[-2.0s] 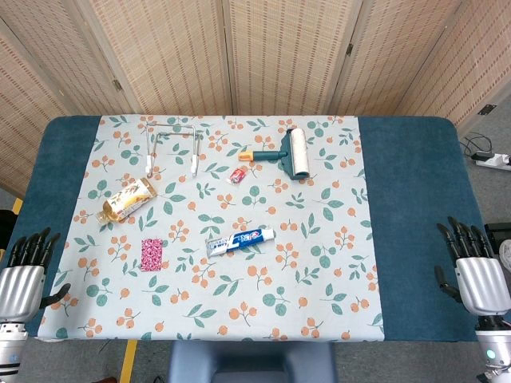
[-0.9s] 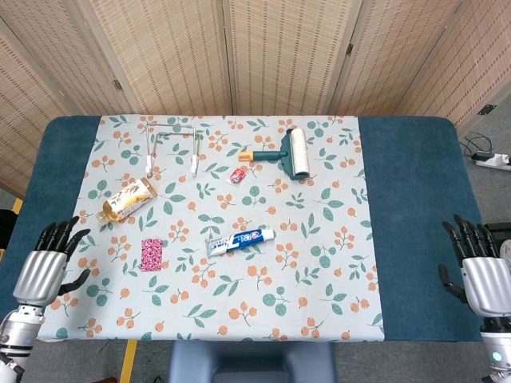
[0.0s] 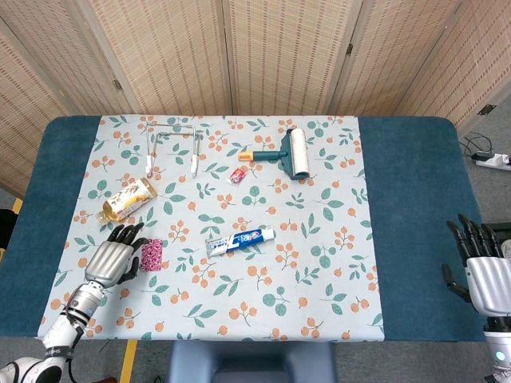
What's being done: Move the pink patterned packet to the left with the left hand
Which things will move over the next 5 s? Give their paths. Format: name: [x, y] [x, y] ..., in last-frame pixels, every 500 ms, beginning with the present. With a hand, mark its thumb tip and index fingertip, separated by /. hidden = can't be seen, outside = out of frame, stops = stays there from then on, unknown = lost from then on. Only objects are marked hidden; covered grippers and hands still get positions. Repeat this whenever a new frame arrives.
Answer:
pink patterned packet: [152, 255] [152, 255] [152, 255] [137, 257] [130, 258] hidden hidden [111, 263] [106, 264] [106, 263] [101, 263]
pink patterned packet: hidden hidden hidden [152, 255] [152, 255] [150, 255] [140, 257] [129, 260] [127, 261] stops
left robot hand: [137, 258]/[148, 240] [143, 259]/[152, 241] [146, 263]/[152, 245] [127, 265]/[134, 248] [126, 266]/[134, 249] [145, 266]/[152, 249] [132, 268]/[138, 251] [116, 273]/[122, 255] [102, 277]/[106, 260] [106, 279]/[111, 262] [108, 281]/[112, 264]

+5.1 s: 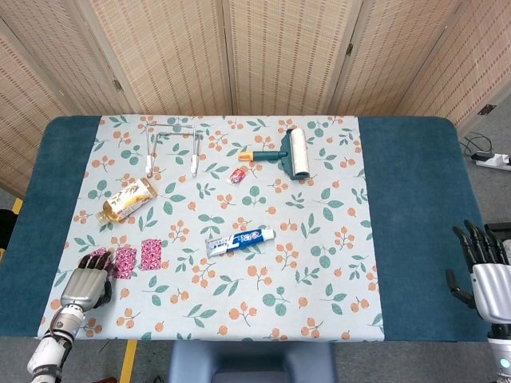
pink patterned packet: [151, 255] [151, 255] [151, 255] [151, 255] [151, 255] [151, 255] [151, 255] [151, 255] [151, 255] [152, 256] [140, 253]
left robot hand: [108, 282]/[112, 264] [103, 285]/[108, 268] [112, 283]/[119, 257] [128, 279]/[137, 243] [140, 274]/[149, 238] [148, 272]/[155, 236] [149, 271]/[155, 236] [148, 271]/[154, 237] [147, 271]/[154, 237] [147, 272]/[154, 238] [135, 270]/[143, 234]
right robot hand: [449, 270]/[454, 227] [449, 270]/[453, 227] [450, 271]/[456, 228] [454, 272]/[459, 230] [457, 273]/[463, 231] [459, 273]/[465, 230] stops

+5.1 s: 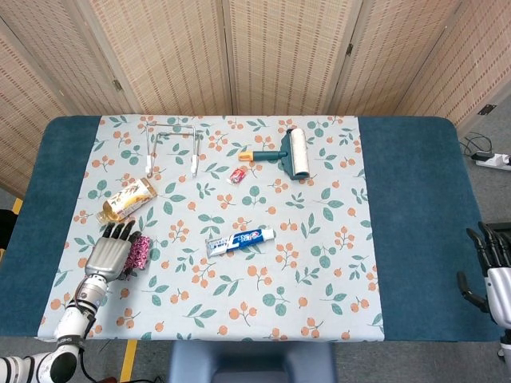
pink patterned packet: [137, 252] [112, 256] [99, 263] [95, 263] [95, 263] [96, 263] [97, 263] [98, 263] hidden hidden hidden
left robot hand: [132, 270]/[140, 233] [106, 274]/[116, 238] [92, 280]/[104, 245] [87, 279]/[98, 244] [88, 279]/[98, 244] [89, 279]/[99, 244] [93, 281]/[103, 243] [100, 282]/[113, 243] [119, 280]/[133, 244] stops
right robot hand: [460, 272]/[467, 228] [457, 274]/[464, 231] [456, 276]/[462, 232] [456, 278]/[463, 234] [456, 279]/[462, 236] [457, 280]/[464, 237] [458, 280]/[465, 237] [460, 281]/[467, 237] stops

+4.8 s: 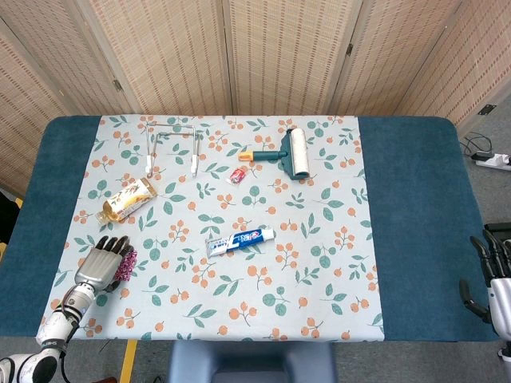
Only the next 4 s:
pink patterned packet: [124, 265] [124, 266] [117, 264] [101, 261] stops
left robot hand: [119, 282]/[132, 247] [117, 282]/[129, 247] [110, 279]/[121, 246] [93, 276]/[104, 243] [93, 278]/[103, 244] [92, 278]/[101, 244] [92, 278]/[101, 244] [93, 272]/[100, 231] [78, 264]/[75, 221]

